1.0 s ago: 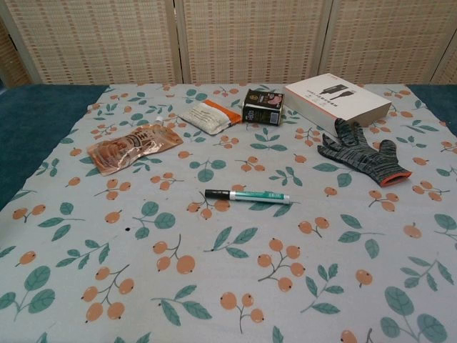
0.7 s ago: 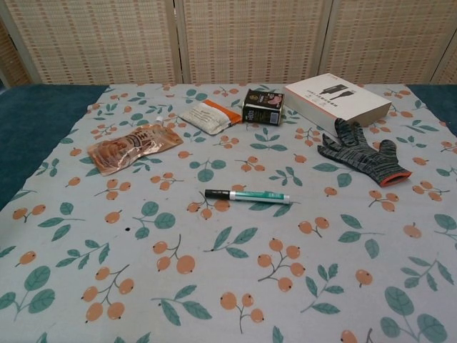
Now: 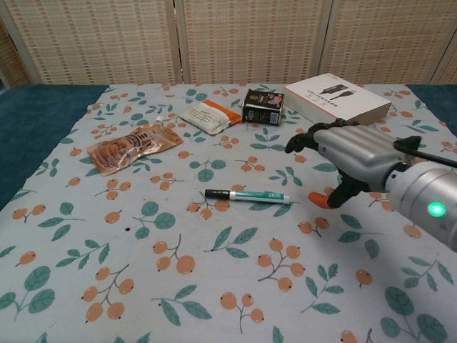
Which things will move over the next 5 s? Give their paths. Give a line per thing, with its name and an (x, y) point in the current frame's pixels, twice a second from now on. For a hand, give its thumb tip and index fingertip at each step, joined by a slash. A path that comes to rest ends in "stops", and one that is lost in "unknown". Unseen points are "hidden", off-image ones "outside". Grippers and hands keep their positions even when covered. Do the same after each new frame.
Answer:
green and white marker body: (255, 197) (255, 197) (256, 199) (256, 202) (254, 203) (247, 196) (235, 184) (223, 179) (221, 176) stops
black marker cap: (217, 194) (217, 194) (218, 196) (219, 202) (216, 207) (208, 197) (195, 182) (182, 176) (179, 172) stops
left robot hand: outside outside outside outside outside outside (174, 183)/(186, 156) (181, 179)/(191, 157) (177, 175)/(184, 162) stops
right robot hand: (311, 196)/(288, 151) (262, 206)/(250, 182) (261, 207)/(253, 192) (259, 208)/(254, 196) (257, 209)/(252, 197) (250, 203)/(246, 191) (238, 191)/(235, 179) (225, 187)/(222, 174) (223, 184)/(220, 171) stops

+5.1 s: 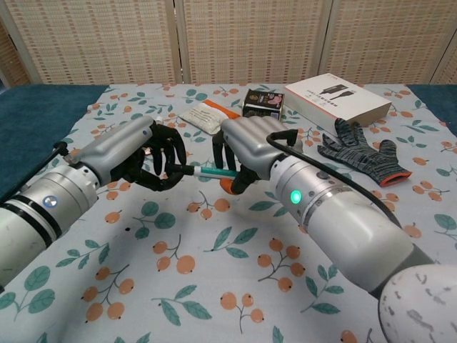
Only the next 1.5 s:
green and white marker body: (221, 174) (222, 170) (235, 172) (248, 193)
black marker cap: (180, 169) (177, 162) (164, 159) (139, 168)
left robot hand: (180, 174)/(183, 164) (177, 168)/(179, 157) (165, 166)/(168, 155) (139, 174)/(141, 163)
right robot hand: (222, 182)/(220, 169) (223, 179)/(221, 166) (238, 180)/(236, 166) (251, 201)/(248, 188)

